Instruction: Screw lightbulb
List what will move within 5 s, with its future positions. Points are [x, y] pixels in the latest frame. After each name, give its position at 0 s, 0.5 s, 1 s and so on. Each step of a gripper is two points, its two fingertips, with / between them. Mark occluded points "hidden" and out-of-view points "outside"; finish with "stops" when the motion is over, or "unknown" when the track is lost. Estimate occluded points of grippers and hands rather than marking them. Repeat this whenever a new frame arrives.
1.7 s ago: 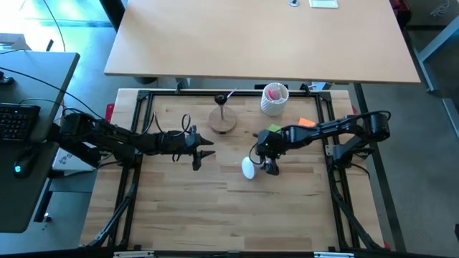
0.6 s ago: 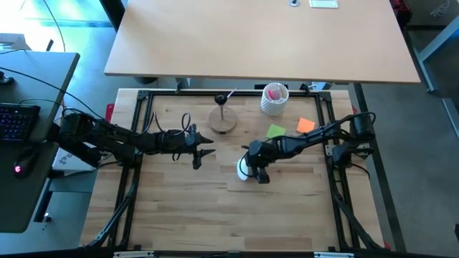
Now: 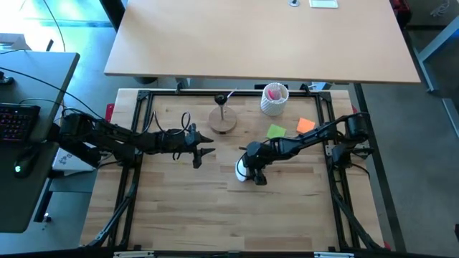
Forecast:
white lightbulb: [244, 169] [239, 167] [237, 153] [242, 156] [250, 165] [250, 167] [249, 169] [246, 169] [243, 150] [246, 133] [247, 130]
robot's left gripper: [214, 141]/[215, 149] [214, 141]/[215, 149] [213, 141]/[215, 149] [216, 140]/[217, 148] [216, 139]/[217, 147] [216, 140]/[217, 148] [216, 140]/[217, 148] [216, 140]/[217, 148] [215, 141]/[217, 148] [237, 137]/[236, 146] [246, 132]/[245, 145]
robot's right gripper: [245, 179]/[242, 166] [244, 175]/[243, 168] [238, 159]/[238, 154] [253, 164]/[254, 159] [256, 174]/[257, 166] [256, 172]/[256, 162] [255, 178]/[255, 169] [254, 176]/[253, 169] [245, 159]/[244, 152] [247, 137]/[247, 129] [241, 138]/[241, 130]

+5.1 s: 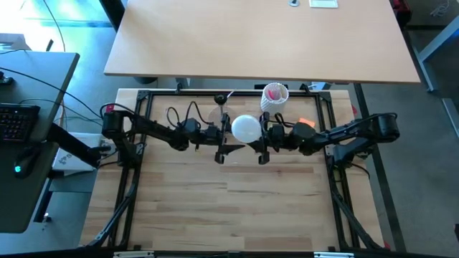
white lightbulb: [246, 130] [245, 132] [244, 137] [247, 140] [246, 141] [245, 142] [246, 140] [247, 137] [245, 105] [237, 105] [237, 105]
robot's left gripper: [247, 134]/[246, 146] [248, 140]/[247, 146] [248, 144]/[247, 150] [247, 147]/[245, 153] [246, 149]/[245, 154] [246, 150]/[245, 155] [246, 150]/[245, 155] [238, 152]/[236, 162] [217, 111]/[222, 119] [220, 95]/[226, 103] [226, 98]/[229, 103]
robot's right gripper: [241, 138]/[241, 130] [240, 138]/[241, 130] [239, 145]/[239, 135] [242, 149]/[242, 138] [238, 151]/[238, 140] [238, 151]/[238, 143] [238, 152]/[238, 144] [239, 145]/[239, 136] [236, 116]/[235, 109] [230, 116]/[229, 108] [228, 112]/[228, 105]

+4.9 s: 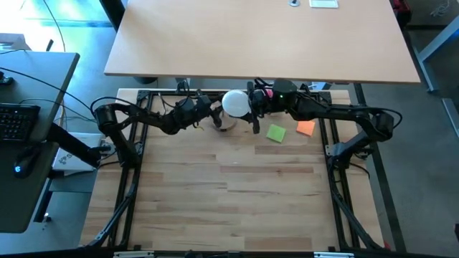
white lightbulb: [236, 104] [242, 110] [234, 122] [231, 129] [230, 135] [226, 134] [240, 158] [238, 152] [235, 151] [236, 155] [237, 160]
lamp with round wooden base and black socket: [223, 114] [227, 137] [223, 153] [219, 161] [217, 167] [217, 168] [217, 171] [217, 173] [217, 173] [214, 172] [210, 171]
robot's left gripper: [224, 97]/[228, 102] [233, 118]/[232, 124] [231, 141]/[226, 146] [228, 150]/[222, 154] [227, 156]/[220, 160] [227, 156]/[221, 160] [227, 161]/[220, 165] [226, 167]/[219, 171] stops
robot's right gripper: [229, 113]/[229, 106] [234, 122]/[230, 115] [231, 140]/[224, 134] [231, 142]/[223, 137] [230, 150]/[222, 146] [226, 149]/[218, 145] [240, 165]/[233, 158] [231, 160]/[226, 152] [229, 165]/[223, 157] [231, 165]/[225, 158] [230, 170]/[224, 163]

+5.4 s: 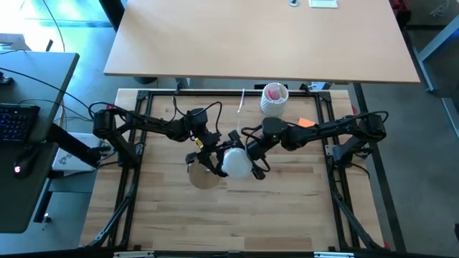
white lightbulb: [237, 163] [229, 163] [219, 157] [221, 152] [225, 148] [231, 144] [235, 148] [235, 148] [242, 144] [252, 140] [253, 134]
lamp with round wooden base and black socket: [209, 173] [214, 177] [228, 177] [237, 171] [237, 168] [238, 167] [239, 168] [239, 168] [243, 166] [249, 164] [250, 157]
robot's left gripper: [225, 171]/[218, 174] [227, 170]/[220, 174] [231, 167]/[226, 173] [234, 161]/[231, 168] [235, 158]/[233, 164] [233, 154]/[232, 158] [234, 151]/[232, 158] [244, 160]/[238, 167] [247, 162]/[242, 167] [254, 152]/[253, 159] [250, 135]/[251, 138]
robot's right gripper: [225, 173]/[220, 165] [219, 169]/[216, 161] [216, 163]/[215, 155] [217, 157]/[219, 149] [221, 156]/[223, 149] [227, 151]/[230, 145] [229, 154]/[233, 148] [230, 154]/[234, 148] [234, 153]/[238, 148] [244, 146]/[250, 142] [250, 131]/[256, 128]

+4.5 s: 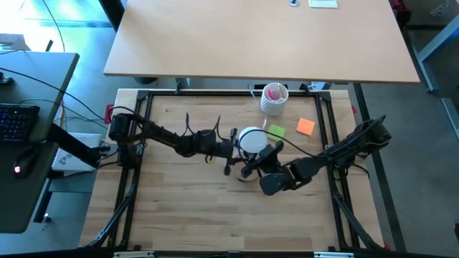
white lightbulb: [252, 140] [253, 134] [254, 127] [253, 129] [254, 128] [256, 125] [256, 125] [256, 125] [256, 124] [255, 124] [250, 124]
lamp with round wooden base and black socket: [249, 164] [250, 157] [250, 150] stops
robot's left gripper: [254, 152]/[253, 159] [250, 135]/[251, 138] [240, 131]/[241, 134] [237, 131]/[238, 135] [237, 131]/[238, 135] [237, 132]/[238, 136] [239, 135]/[239, 139] [240, 142]/[241, 145] stops
robot's right gripper: [244, 146]/[250, 142] [250, 131]/[256, 128] [246, 134]/[254, 130] [244, 137]/[253, 132] [245, 144]/[255, 134] [248, 142]/[259, 132] [259, 144]/[268, 132] [258, 140]/[260, 128] [256, 139]/[253, 127] [255, 135]/[249, 124] [251, 132]/[249, 127]

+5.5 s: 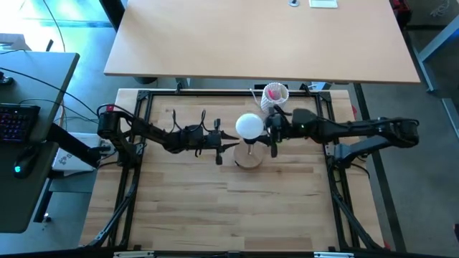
white lightbulb: [250, 126] [257, 119] [260, 115] [261, 116] [260, 117] [259, 118] [260, 118] [260, 118] [259, 117] [256, 117] [251, 120]
robot's right gripper: [248, 138]/[247, 132] [254, 129]/[257, 124] [255, 126]/[259, 122] [256, 128]/[261, 124] [254, 132]/[261, 124] [255, 135]/[262, 123] [259, 133]/[259, 120] [260, 130]/[256, 118] [261, 128]/[256, 118] [259, 125]/[256, 120] [256, 128]/[255, 124]

